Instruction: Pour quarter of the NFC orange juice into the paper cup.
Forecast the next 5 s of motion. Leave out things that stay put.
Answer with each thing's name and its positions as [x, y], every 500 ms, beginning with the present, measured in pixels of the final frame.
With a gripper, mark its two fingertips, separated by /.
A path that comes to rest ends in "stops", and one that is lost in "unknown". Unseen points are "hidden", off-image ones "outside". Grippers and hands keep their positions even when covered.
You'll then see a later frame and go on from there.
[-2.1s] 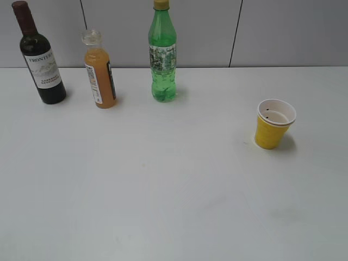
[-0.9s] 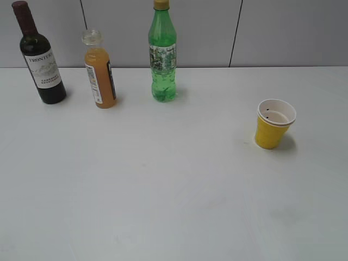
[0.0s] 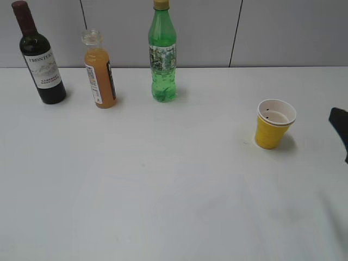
yellow paper cup: [275, 124] [275, 124] [275, 124] [275, 124] [275, 124] [275, 124] [274, 122] [262, 117] [216, 108] [159, 118] [160, 139]
robot's right gripper: [334, 113]/outside [288, 131]/[322, 125] [277, 154]/[308, 149] [267, 147]/[296, 142] [256, 143]/[282, 137] [252, 133]/[277, 129] [252, 132]/[270, 128] [243, 130]/[259, 123] [191, 128]/[201, 113] [147, 142]/[156, 125] [148, 165]/[156, 142]

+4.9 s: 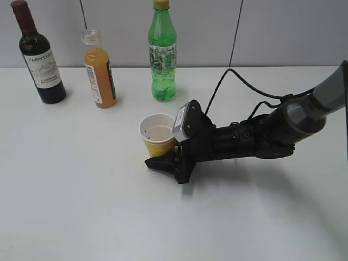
yellow paper cup: [159, 139] [162, 140] [167, 137] [170, 135] stops
robot's right gripper: [148, 163]/[155, 144] [151, 164]/[161, 140] [180, 164]/[186, 137] [212, 119]/[225, 96] [292, 70]/[322, 53] [329, 67]/outside outside outside outside outside outside

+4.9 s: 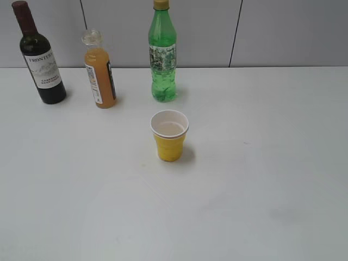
NFC orange juice bottle: [99, 71] [99, 71] [99, 71] [99, 71] [99, 71] [99, 71] [99, 71] [99, 71] [99, 71] [98, 71] [100, 79]
robot's left gripper: outside outside outside outside [50, 80]/[77, 88] [67, 75]/[91, 83] [79, 75]/[101, 84] [100, 74]/[120, 84] [99, 73]/[118, 80] [101, 74]/[116, 80] [93, 84]/[109, 90]

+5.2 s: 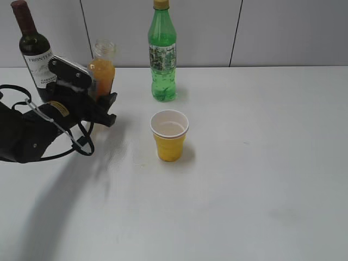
NFC orange juice bottle: [101, 83] [111, 96] [118, 98] [119, 101] [121, 101] [122, 101] [121, 101] [121, 97] [121, 91] [103, 78] [98, 62]
robot's left gripper: [95, 85]/[113, 95] [101, 92]/[116, 107] [109, 85]/[122, 103] [107, 90]/[118, 109] [108, 86]/[116, 106] [111, 84]/[117, 104] [108, 84]/[113, 104] [108, 84]/[113, 104] [113, 80]/[126, 99] [110, 81]/[130, 91] [96, 50]/[115, 56]

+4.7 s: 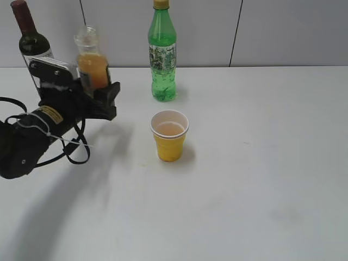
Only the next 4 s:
NFC orange juice bottle: [95, 73] [100, 57] [102, 70] [104, 75] stops
robot's left gripper: [96, 77]/[115, 84] [102, 52]/[120, 58] [102, 78]/[119, 82] [100, 73]/[125, 80] [87, 31]/[116, 39] outside outside outside outside

